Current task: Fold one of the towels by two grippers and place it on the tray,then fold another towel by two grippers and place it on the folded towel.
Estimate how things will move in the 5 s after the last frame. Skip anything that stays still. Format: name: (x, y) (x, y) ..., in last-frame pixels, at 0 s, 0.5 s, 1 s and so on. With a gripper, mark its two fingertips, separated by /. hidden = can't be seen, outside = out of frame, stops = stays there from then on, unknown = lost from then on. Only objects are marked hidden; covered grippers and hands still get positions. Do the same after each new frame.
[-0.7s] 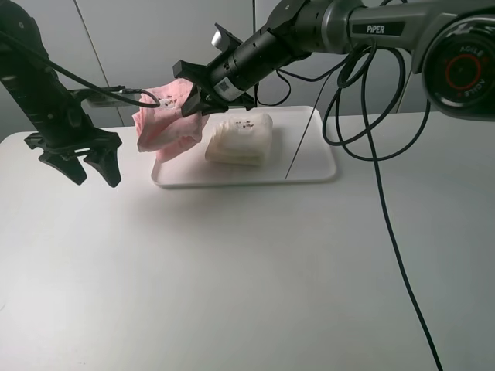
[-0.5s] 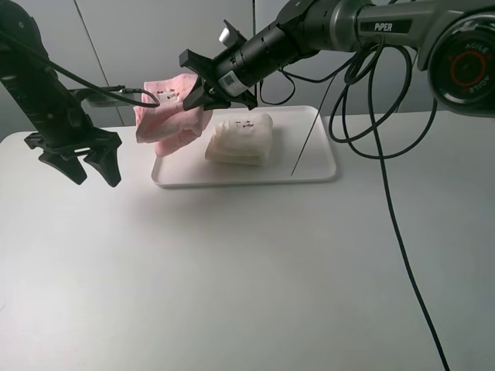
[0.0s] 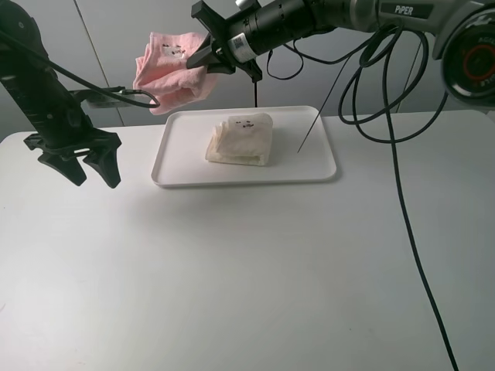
pink towel: (175, 72) (206, 102) (220, 121) (228, 126) (226, 128) stops
left gripper: (80, 185)/(114, 188) (80, 185)/(114, 188) (80, 186)/(114, 188) (78, 187)/(113, 190) (75, 161)/(111, 163) (26, 156)/(71, 160) outside outside outside outside outside
right gripper: (187, 67)/(191, 71) (215, 94)/(219, 98) (231, 116)/(235, 118) (228, 121)/(257, 130) (259, 80)/(301, 77) (310, 83)/(362, 69) (394, 140)/(456, 143) outside outside outside outside

